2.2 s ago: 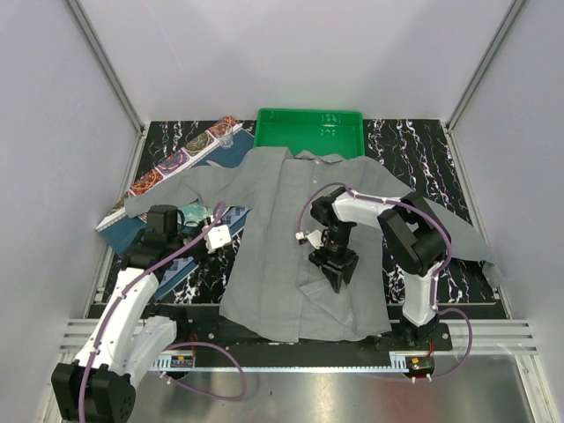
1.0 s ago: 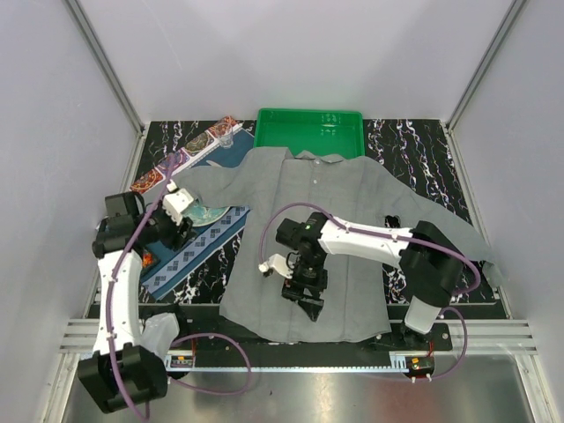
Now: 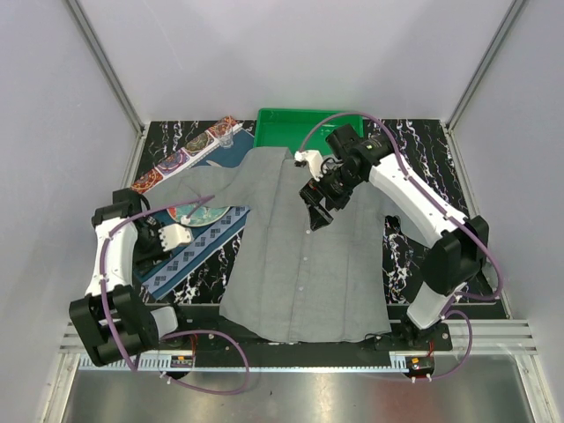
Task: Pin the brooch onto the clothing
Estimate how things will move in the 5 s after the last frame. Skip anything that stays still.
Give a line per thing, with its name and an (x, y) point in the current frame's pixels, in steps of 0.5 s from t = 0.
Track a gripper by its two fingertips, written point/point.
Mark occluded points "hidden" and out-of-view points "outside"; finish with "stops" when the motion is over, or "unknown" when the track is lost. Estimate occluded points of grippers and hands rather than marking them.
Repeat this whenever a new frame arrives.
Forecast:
orange butterfly brooch: hidden hidden hidden hidden hidden hidden hidden hidden (250, 187) (250, 169) (250, 158)
robot's left gripper: (144, 254)/(148, 270) (146, 257)/(144, 274) (143, 255)/(139, 272) (145, 249)/(141, 267) (148, 255)/(145, 272) (148, 260)/(147, 267) (152, 256)/(150, 263) (188, 224)/(186, 231) (245, 187)/(246, 194) (249, 155)/(250, 159) (246, 148)/(247, 150)
robot's right gripper: (313, 228)/(326, 210) (315, 231)/(328, 214) (315, 231)/(329, 214) (315, 233)/(329, 217) (316, 234)/(330, 219) (316, 235)/(330, 220) (313, 234)/(326, 220) (311, 230)/(324, 216) (300, 208)/(312, 189) (285, 207)/(299, 177) (259, 177)/(276, 150)

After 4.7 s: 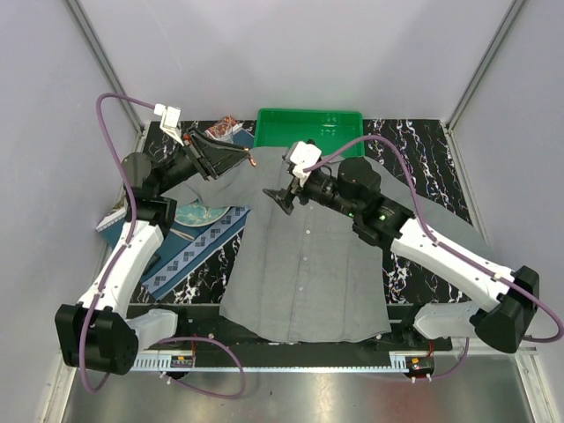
orange butterfly brooch: (250, 158) (250, 158) (255, 167) (264, 180) (272, 193) (273, 204) (271, 215) (269, 222) (269, 222) (268, 221) (257, 226)
robot's left gripper: (247, 149)/(248, 151) (246, 148)/(247, 150) (247, 154)/(249, 155) (225, 163)/(234, 167) (238, 197)/(243, 198) (254, 200)/(257, 200) (267, 206)/(268, 206) (272, 209)/(272, 209) (272, 211)/(272, 211) (267, 208)/(267, 208) (258, 218)/(258, 218)
robot's right gripper: (265, 187)/(283, 158) (251, 180)/(267, 152) (253, 164)/(255, 160) (263, 163)/(263, 163) (279, 196)/(279, 196) (278, 208)/(278, 208) (276, 214)/(276, 214) (275, 219)/(275, 219) (275, 218)/(275, 218) (290, 229)/(289, 208) (291, 236)/(299, 207)

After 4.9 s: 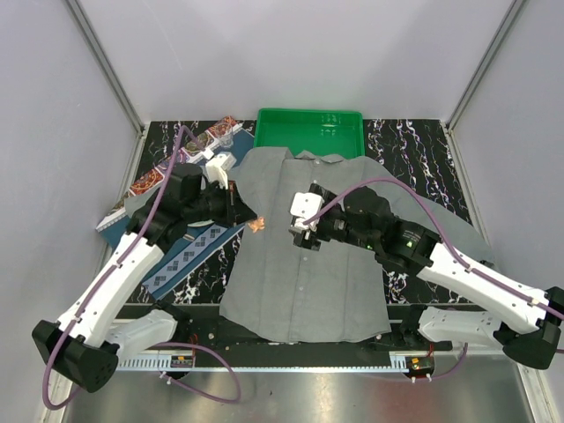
orange butterfly brooch: (256, 224) (267, 243) (267, 249) (268, 251) (267, 255) (269, 258) (271, 255) (274, 245) (270, 231) (263, 218) (263, 217)
robot's left gripper: (257, 216)/(257, 216) (269, 233)/(269, 233) (270, 238)/(270, 238) (270, 241)/(270, 241) (270, 245)/(270, 245) (272, 248)/(272, 248) (274, 250)/(274, 250) (274, 247)/(275, 252) (253, 219)/(258, 229) (265, 217)/(266, 224) (269, 218)/(270, 222)
robot's right gripper: (290, 228)/(299, 199) (289, 264)/(290, 240) (286, 253)/(286, 246) (289, 244)/(289, 244) (293, 254)/(294, 239) (283, 264)/(282, 248) (282, 258)/(281, 253) (284, 254)/(284, 254) (280, 230)/(280, 230) (273, 223)/(273, 223) (271, 223)/(271, 223)

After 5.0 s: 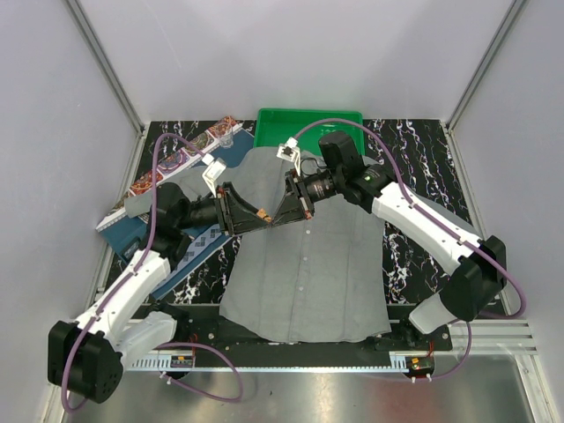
orange butterfly brooch: (264, 217) (263, 218) (262, 216) (246, 205) (248, 202) (251, 188) (252, 188) (254, 187) (256, 186) (258, 183) (261, 180)
robot's left gripper: (269, 218)/(270, 222) (270, 219)/(270, 220) (268, 217)/(268, 217) (250, 202)/(250, 202) (251, 197)/(251, 197) (254, 182)/(254, 182) (255, 182)/(255, 182) (257, 181)/(257, 181) (260, 181)/(260, 181) (264, 178)/(264, 178) (265, 174)/(265, 174)
robot's right gripper: (271, 223)/(271, 223) (272, 224)/(272, 224) (276, 225)/(279, 216) (281, 199)/(291, 195) (275, 194)/(285, 194) (273, 188)/(282, 189) (276, 184)/(284, 185) (276, 178)/(282, 179) (278, 180)/(278, 180) stops

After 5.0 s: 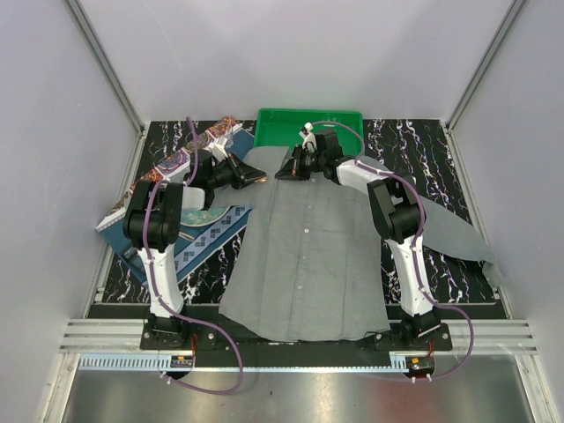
orange butterfly brooch: (261, 180) (261, 182) (261, 182) (264, 184) (267, 186) (269, 186) (271, 187) (273, 189) stops
robot's left gripper: (265, 174)/(265, 174) (265, 176)/(265, 176) (266, 177)/(266, 177) (267, 178)/(267, 178) (271, 180)/(272, 180) (275, 182)/(275, 182) (276, 183)/(276, 183) (277, 185)/(279, 183) stops
robot's right gripper: (277, 177)/(277, 177) (277, 177)/(277, 177) (277, 176)/(277, 176) (276, 176)/(276, 176) (275, 175)/(275, 175) (276, 177)/(276, 177) (276, 177)/(276, 177) (276, 177)/(276, 177) (276, 179)/(277, 179) (286, 166)/(291, 169) (285, 174)/(289, 177)

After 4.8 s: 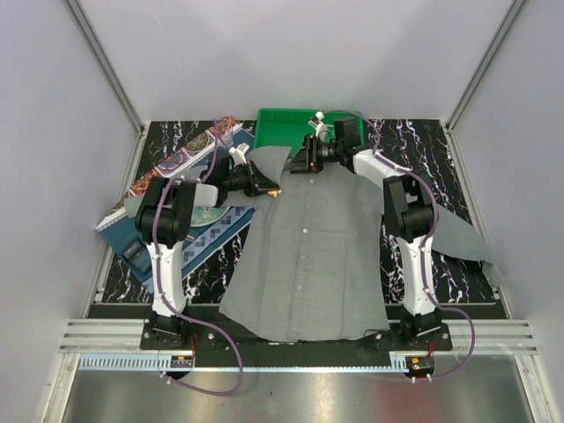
robot's right gripper: (285, 170)/(290, 172) (285, 181)/(289, 184) (283, 182)/(286, 185) (282, 181)/(283, 182) (282, 183)/(283, 183) (283, 183)/(286, 186) (282, 179)/(284, 182) (283, 180)/(283, 180) (282, 179)/(284, 181) (283, 180)/(283, 180) (287, 182)/(287, 182)

